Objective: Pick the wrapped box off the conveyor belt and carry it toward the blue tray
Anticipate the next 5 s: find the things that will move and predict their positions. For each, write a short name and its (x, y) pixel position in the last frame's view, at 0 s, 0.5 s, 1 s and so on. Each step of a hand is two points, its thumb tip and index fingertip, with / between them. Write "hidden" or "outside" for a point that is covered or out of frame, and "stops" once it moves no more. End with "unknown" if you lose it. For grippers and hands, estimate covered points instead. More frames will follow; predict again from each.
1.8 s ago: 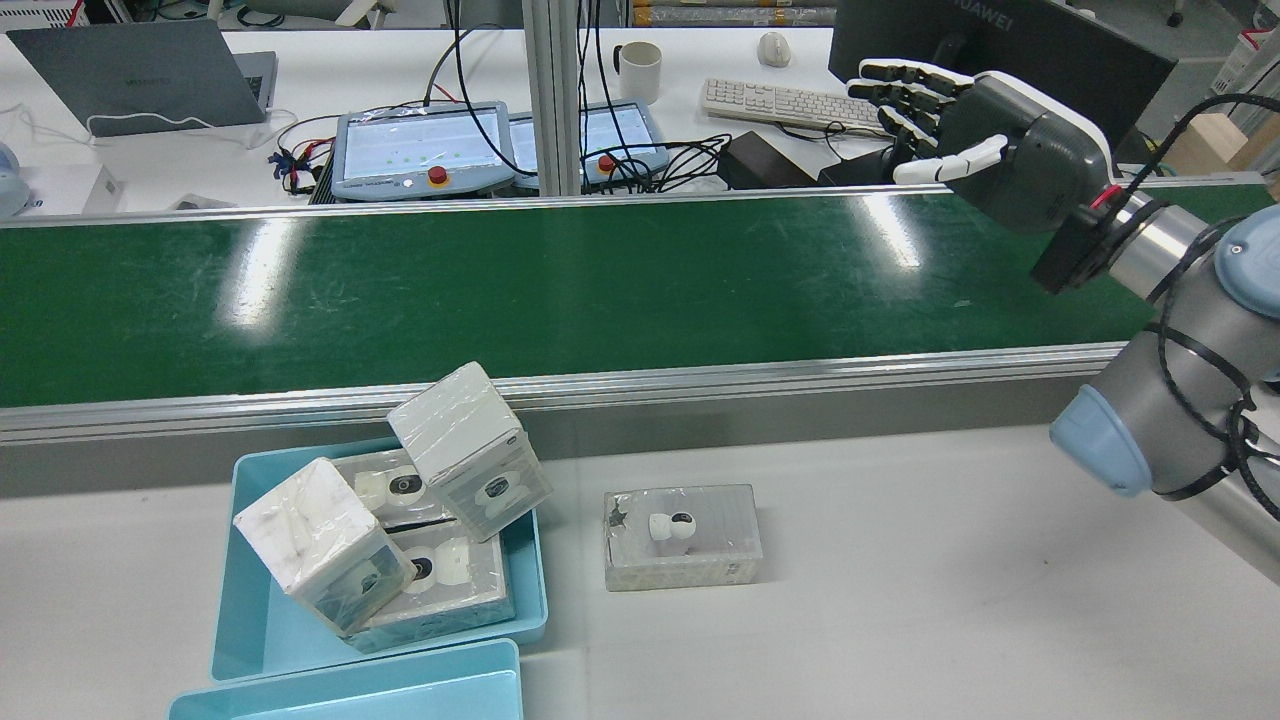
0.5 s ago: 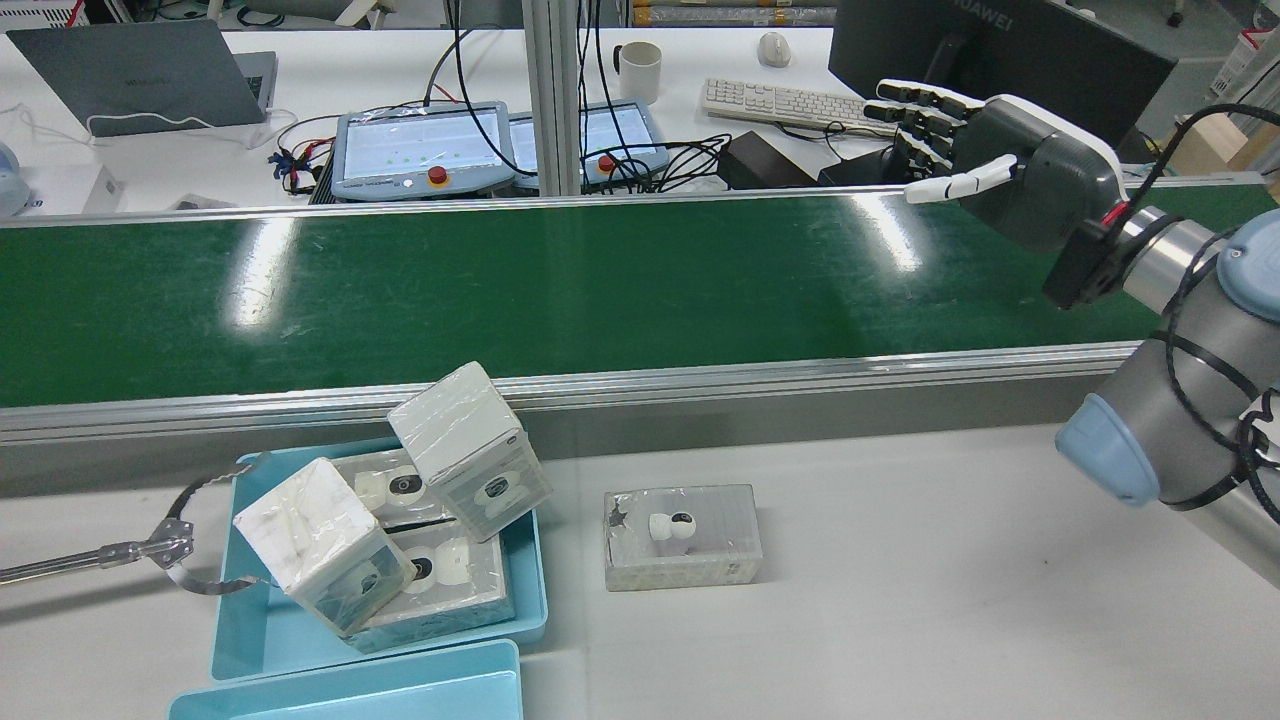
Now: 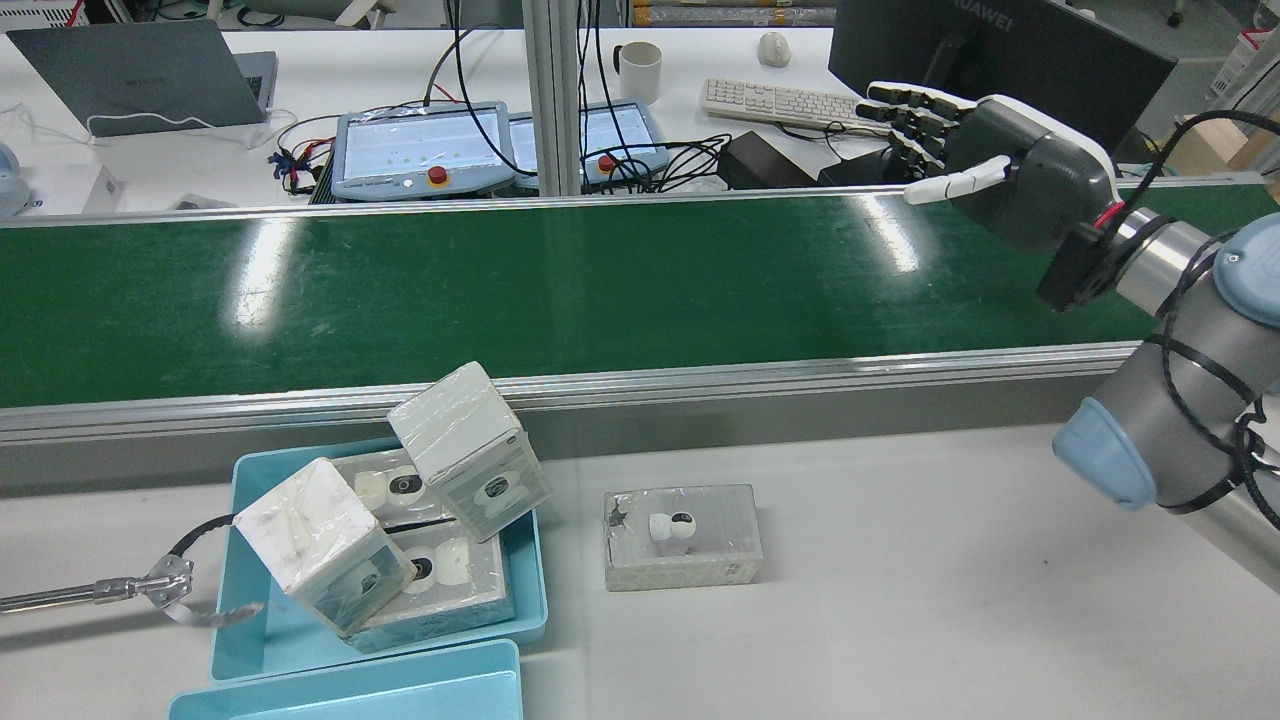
tall plastic-wrapped white box: hidden hidden hidden hidden (4, 306) (8, 306) (17, 302) (28, 292) (39, 280) (53, 271) (72, 266)
wrapped white carton: (324, 546) (146, 584) (36, 608) hidden hidden hidden hidden hidden hidden hidden hidden
wrapped white carton: (470, 450) (288, 475) (176, 490) hidden hidden hidden hidden hidden hidden (12, 518) (12, 518)
flat wrapped grey box: (424, 584) (256, 611) (152, 628) hidden hidden hidden hidden hidden hidden hidden hidden
flat wrapped grey box: (402, 492) (238, 519) (136, 536) hidden hidden hidden hidden hidden hidden hidden hidden
blue plastic tray: (380, 556) (229, 581) (136, 596) hidden hidden hidden hidden hidden hidden hidden hidden
five-fingered robot hand: (906, 194)/(868, 92) (890, 210)/(848, 108) (881, 222)/(834, 120) (880, 228)/(828, 127) stops

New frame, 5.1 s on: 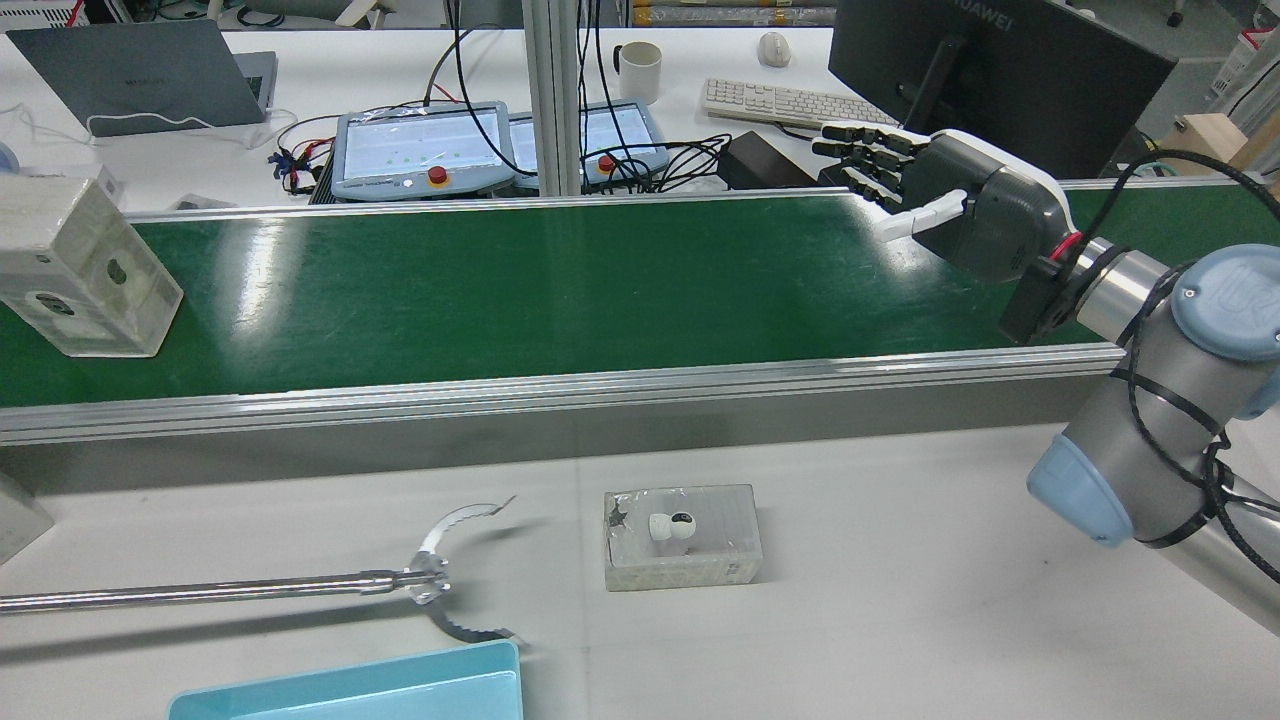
tall plastic-wrapped white box: (74, 266) (104, 264) (135, 263) (167, 261) (199, 260) (232, 258) (265, 256) (297, 255) (332, 254) (366, 252) (399, 250)
flat wrapped grey box: (682, 536) (708, 528) (466, 557) (220, 586) (14, 610) stops
blue plastic tray: (356, 696) (356, 696) (356, 696) (356, 696) (356, 688) (357, 640) (358, 591) (358, 578) (358, 578) (347, 574) (342, 574)
five-fingered robot hand: (878, 234)/(822, 132) (878, 226)/(816, 130) (879, 228)/(817, 131) (879, 230)/(819, 133) (878, 232)/(819, 134) (868, 234)/(811, 137) (857, 236)/(804, 139) (835, 237)/(796, 147) (812, 232)/(780, 140) (801, 220)/(772, 129) (839, 202)/(819, 101)

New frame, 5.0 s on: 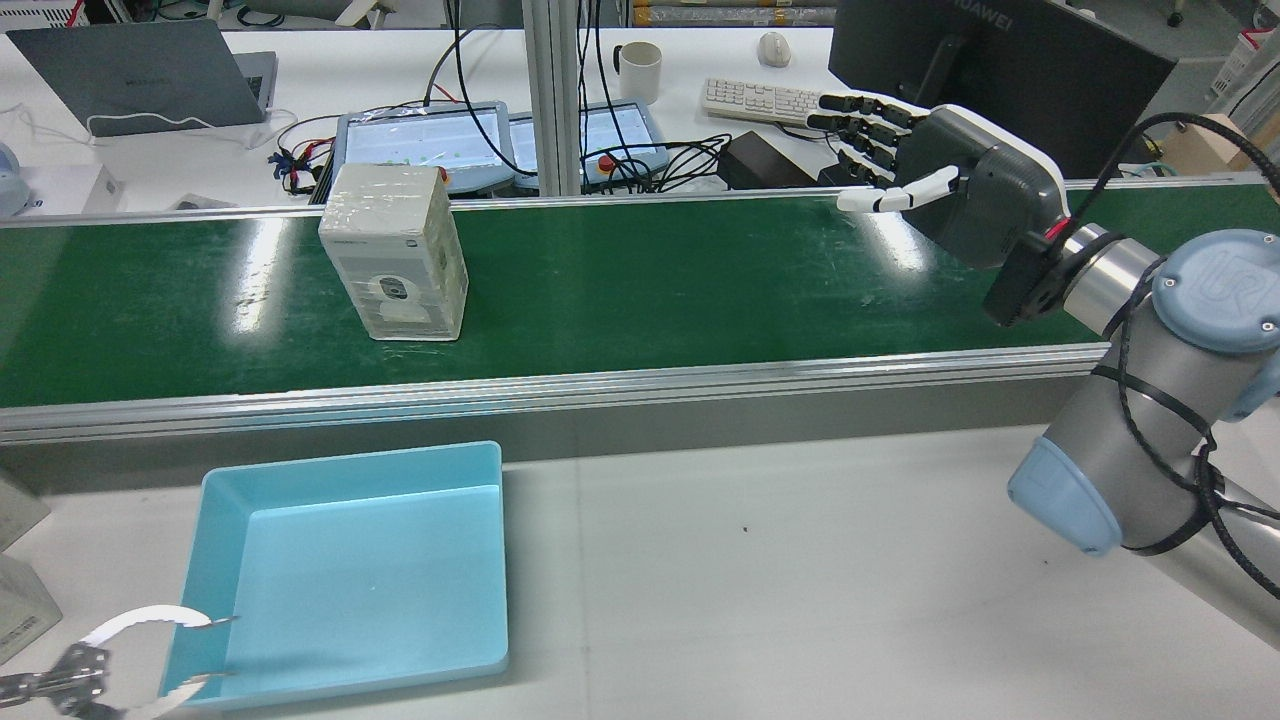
tall plastic-wrapped white box: (396, 250) (428, 248) (459, 248) (490, 247) (521, 246) (552, 244) (585, 243) (618, 241) (648, 240) stops
five-fingered robot hand: (840, 202)/(820, 102) (834, 198)/(808, 96) (769, 192)/(740, 92) (740, 225)/(707, 122) (715, 253)/(680, 148) (705, 249)/(680, 149) (697, 266)/(671, 161) (688, 270)/(662, 166) (668, 270)/(653, 173) (652, 277)/(643, 180) (652, 279)/(632, 173)

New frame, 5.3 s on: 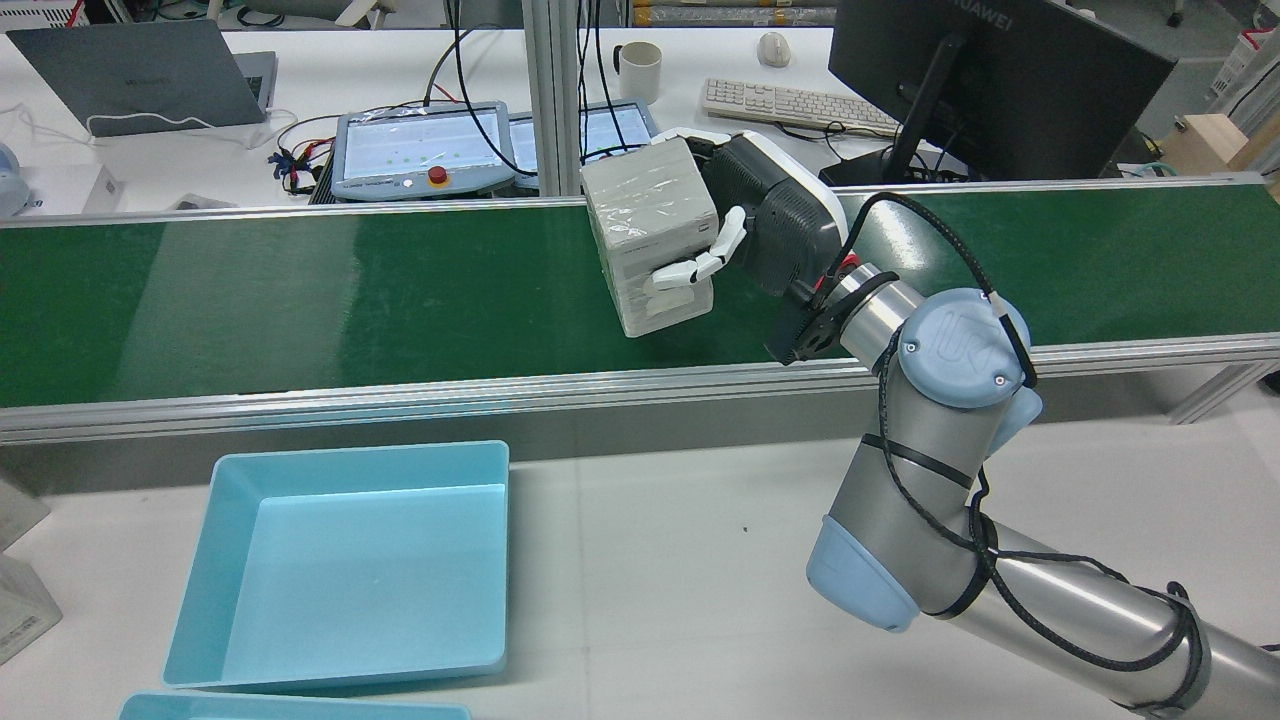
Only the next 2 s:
tall plastic-wrapped white box: (652, 234) (494, 358) (374, 437) (324, 491) (296, 534)
five-fingered robot hand: (654, 278)/(626, 166) (491, 397)/(471, 268) (358, 477)/(351, 345) (287, 501)/(274, 363) (240, 510)/(218, 366)

